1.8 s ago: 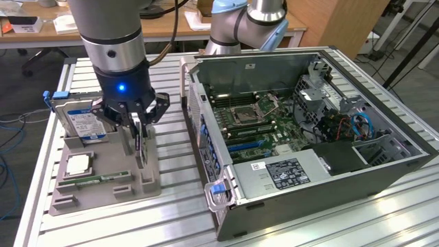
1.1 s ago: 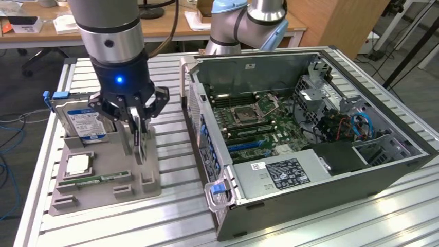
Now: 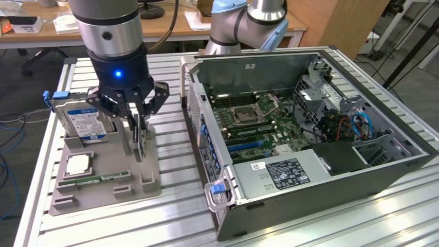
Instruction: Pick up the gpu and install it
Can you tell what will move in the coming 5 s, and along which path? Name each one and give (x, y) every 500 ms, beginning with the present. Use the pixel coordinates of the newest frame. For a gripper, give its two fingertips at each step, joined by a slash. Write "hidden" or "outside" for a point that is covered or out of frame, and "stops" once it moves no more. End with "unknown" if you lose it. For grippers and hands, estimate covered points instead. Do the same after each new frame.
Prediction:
graphics card: (139, 135) (139, 135) (138, 134) (138, 133) (137, 131) (137, 128) (136, 126) (136, 123) (135, 119) (134, 116) (133, 112)
black two-finger gripper: (132, 130)/(144, 129) (132, 130)/(144, 129) (131, 130)/(144, 128) (131, 129)/(143, 128) (130, 126)/(143, 125) (129, 124)/(142, 122) (129, 121)/(142, 120) (128, 118)/(140, 117) (127, 115)/(139, 114) (126, 111)/(139, 110) (125, 108)/(138, 106)

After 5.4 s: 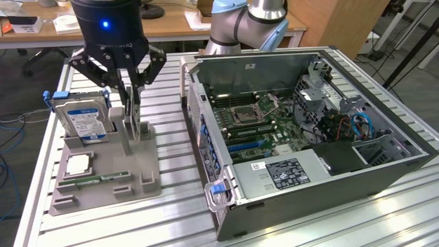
graphics card: (132, 109) (131, 105) (131, 101) (130, 98) (130, 97) (134, 97) (138, 96) (143, 96) (148, 95) (153, 94) (159, 93)
black two-finger gripper: (124, 105)/(137, 104) (123, 101)/(137, 99) (122, 96)/(136, 95) (121, 94)/(135, 92) (122, 93)/(136, 91) (125, 93)/(139, 91) (129, 92)/(143, 91) (135, 92)/(148, 91) (140, 91)/(153, 90) (145, 90)/(158, 90) (151, 90)/(164, 89)

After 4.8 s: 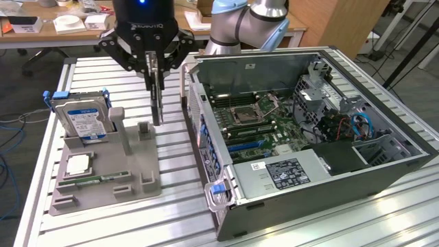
graphics card: (156, 93) (161, 93) (165, 93) (167, 92) (167, 92) (168, 92) (169, 92) (171, 91) (175, 91) (178, 91) (182, 90)
black two-finger gripper: (149, 90)/(162, 89) (154, 90)/(167, 89) (157, 90)/(171, 89) (159, 89)/(172, 89) (160, 89)/(173, 89) (160, 89)/(173, 89) (161, 89)/(174, 89) (163, 89)/(176, 88) (167, 88)/(180, 88) (171, 88)/(183, 87) (175, 88)/(187, 87)

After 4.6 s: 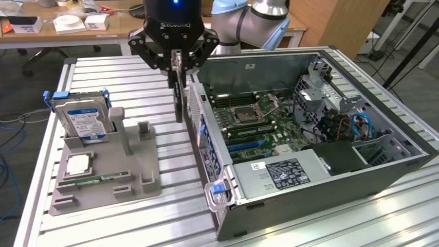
graphics card: (179, 91) (183, 90) (187, 90) (192, 89) (196, 89) (201, 89) (205, 88) (210, 88) (214, 88) (219, 87) (225, 87)
black two-finger gripper: (171, 88)/(184, 87) (176, 87)/(188, 87) (180, 87)/(193, 86) (185, 87)/(197, 86) (189, 86)/(201, 86) (194, 86)/(206, 85) (198, 86)/(210, 85) (203, 85)/(214, 84) (208, 85)/(220, 84) (213, 84)/(225, 84) (219, 84)/(230, 83)

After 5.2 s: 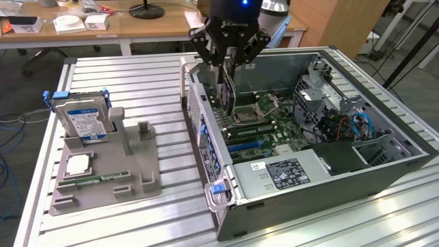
graphics card: (227, 86) (230, 86) (233, 86) (235, 85) (238, 85) (242, 85) (245, 84) (249, 84) (253, 83) (256, 83) (260, 82)
black two-finger gripper: (221, 84)/(232, 83) (224, 83)/(235, 83) (227, 83)/(237, 82) (230, 83)/(240, 82) (233, 82)/(243, 82) (236, 82)/(246, 81) (240, 82)/(250, 81) (244, 82)/(254, 81) (247, 81)/(257, 81) (251, 81)/(261, 80) (255, 80)/(265, 80)

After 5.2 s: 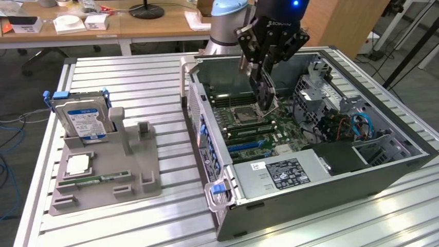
graphics card: (261, 82) (265, 82) (268, 81) (272, 81) (274, 81) (277, 81) (279, 80) (281, 80) stops
black two-finger gripper: (257, 80)/(266, 80) (260, 80)/(270, 79) (263, 79)/(273, 79) (267, 79)/(276, 78) (269, 79)/(279, 78) (272, 79)/(281, 78) (274, 78)/(284, 78) (276, 78)/(286, 78) stops

